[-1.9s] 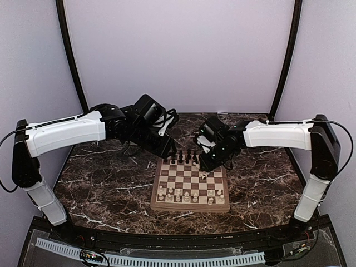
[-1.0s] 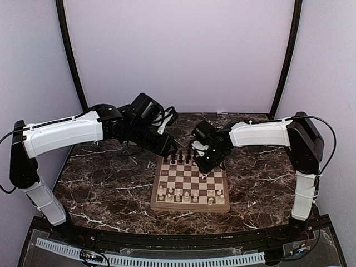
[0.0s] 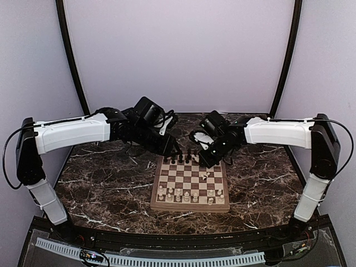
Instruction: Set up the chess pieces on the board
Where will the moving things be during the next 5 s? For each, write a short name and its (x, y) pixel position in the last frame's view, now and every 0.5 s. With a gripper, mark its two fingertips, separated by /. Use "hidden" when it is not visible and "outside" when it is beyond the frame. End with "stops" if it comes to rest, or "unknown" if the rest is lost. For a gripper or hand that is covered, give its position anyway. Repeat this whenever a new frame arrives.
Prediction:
white pawn: (195, 157) (186, 155) (181, 156) (180, 156) (180, 154) (184, 157) (187, 172) (186, 183) (186, 189) (186, 192) (186, 192)
white bishop: (199, 160) (191, 159) (187, 159) (185, 159) (187, 160) (201, 162) (216, 164) (217, 166) (217, 166) (217, 166) (214, 162)
robot's left gripper: (171, 150)/(179, 152) (172, 155)/(176, 151) (176, 155)/(178, 150) (179, 154)/(180, 151) (180, 154)/(181, 152) (183, 146)/(185, 145) (186, 172)/(188, 173) (186, 181)/(188, 183) (188, 187)/(189, 189) (187, 188)/(190, 191) (186, 181)/(191, 185)
robot's right gripper: (200, 165)/(202, 163) (191, 163)/(193, 161) (187, 164)/(189, 163) (186, 164)/(187, 162) (185, 163)/(187, 162) (205, 167)/(206, 166) (218, 170)/(220, 169) stops

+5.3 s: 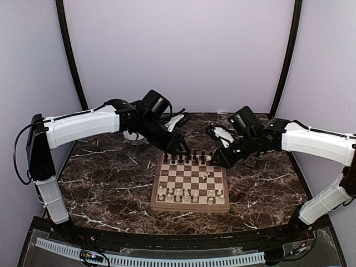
white bishop: (210, 159) (191, 159) (188, 159) (189, 157) (184, 140) (186, 123) (186, 126) (188, 128) (189, 128) (190, 128) (195, 139)
robot's left gripper: (181, 152)/(188, 154) (183, 157)/(188, 153) (186, 159)/(188, 155) (187, 159)/(188, 157) (181, 137)/(181, 134) (182, 122)/(182, 120) (185, 126)/(185, 124) (187, 128)/(187, 125) (187, 128)/(187, 125) (189, 127)/(189, 124) (180, 134)/(183, 127)
robot's right gripper: (211, 163)/(213, 162) (192, 164)/(194, 162) (189, 162)/(190, 161) (189, 163)/(190, 161) (209, 125)/(216, 125) (195, 131)/(200, 135) (191, 127)/(194, 131) (191, 126)/(192, 128) (191, 128)/(192, 129) (192, 127)/(193, 128) (201, 136)/(203, 137)

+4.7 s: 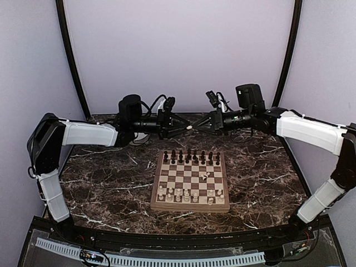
white bishop: (190, 127) (198, 154) (202, 190) (202, 194) (202, 196) stops
robot's left gripper: (188, 129)/(188, 124) (171, 138)/(176, 132) (159, 145)/(166, 141) (157, 148)/(164, 143) (156, 150)/(163, 145) (156, 149)/(163, 145) (156, 150)/(163, 145) (156, 150)/(163, 146) (157, 149)/(164, 145) (157, 141)/(164, 138) (156, 143)/(163, 140)
robot's right gripper: (194, 128)/(195, 128) (198, 156)/(200, 155) (204, 192)/(206, 191) (203, 194)/(204, 192) (203, 196)/(205, 194) (204, 199)/(206, 197) (203, 199)/(204, 197) (202, 200)/(205, 196) (201, 196)/(206, 190) (211, 166)/(214, 164) (208, 176)/(212, 175)

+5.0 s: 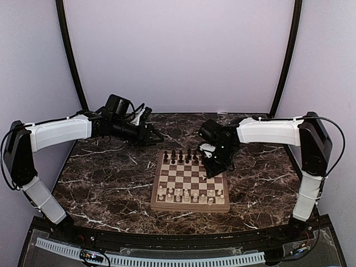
white pawn: (204, 177) (204, 177) (204, 177) (204, 177) (197, 159) (191, 138) (188, 133) (188, 132) (190, 134) (191, 135) (190, 137)
white pawn: (207, 175) (207, 175) (205, 175) (204, 175) (197, 155) (191, 134) (188, 129) (188, 128) (190, 130) (191, 131) (191, 133)
robot's left gripper: (156, 143)/(163, 140) (156, 143)/(163, 140) (156, 143)/(164, 139) (156, 144)/(164, 140) (169, 142)/(176, 139) (176, 144)/(180, 139) (185, 139)/(185, 132) (189, 138)/(188, 133) stops
robot's right gripper: (208, 176)/(212, 175) (204, 174)/(209, 173) (200, 173)/(204, 173) (201, 172)/(203, 172) (194, 149)/(195, 149) (188, 128)/(189, 129) (186, 126)/(187, 126) (186, 124)/(187, 124) (188, 127)/(189, 127) (189, 127)/(190, 128) (189, 130)/(190, 130)

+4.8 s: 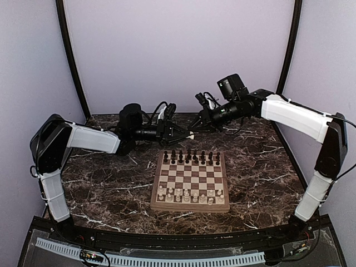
white pawn: (190, 137) (190, 137) (191, 137) (192, 140) (196, 155) (195, 177) (195, 188) (195, 190) stops
white pawn: (191, 132) (191, 133) (191, 133) (204, 133) (224, 143) (228, 148) (229, 150) stops
robot's left gripper: (189, 137)/(189, 134) (189, 137)/(189, 135) (189, 138)/(189, 136) (190, 140)/(190, 139) (193, 158)/(195, 158) (194, 184)/(196, 185) (193, 186)/(195, 187) (192, 188)/(194, 189) (192, 190)/(194, 191) (191, 190)/(196, 192) (192, 187)/(197, 189)
robot's right gripper: (189, 129)/(190, 130) (190, 130)/(191, 130) (189, 129)/(190, 129) (199, 126)/(200, 127) (223, 143)/(224, 143) (226, 146)/(228, 146) stops

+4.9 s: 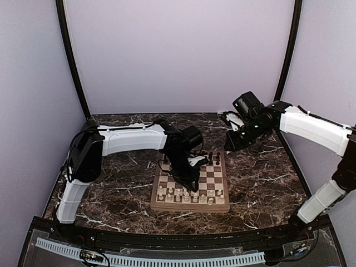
white pawn: (228, 151) (224, 157) (218, 166) (210, 177) stops
robot's left gripper: (191, 189)/(196, 191) (190, 157)/(197, 158) (175, 132)/(183, 131) (169, 133)/(177, 131) (168, 134)/(176, 132) (167, 135)/(176, 133) (145, 138)/(165, 136) (142, 139)/(158, 137) (144, 140)/(160, 137) (145, 141)/(160, 139) (147, 142)/(163, 140)
robot's right gripper: (225, 148)/(227, 148) (222, 149)/(224, 148) (214, 164)/(216, 163) (205, 174)/(206, 173) (204, 175)/(207, 173) (203, 171)/(208, 167) (187, 161)/(192, 158) (207, 173)/(211, 171) (206, 178)/(211, 175) stops

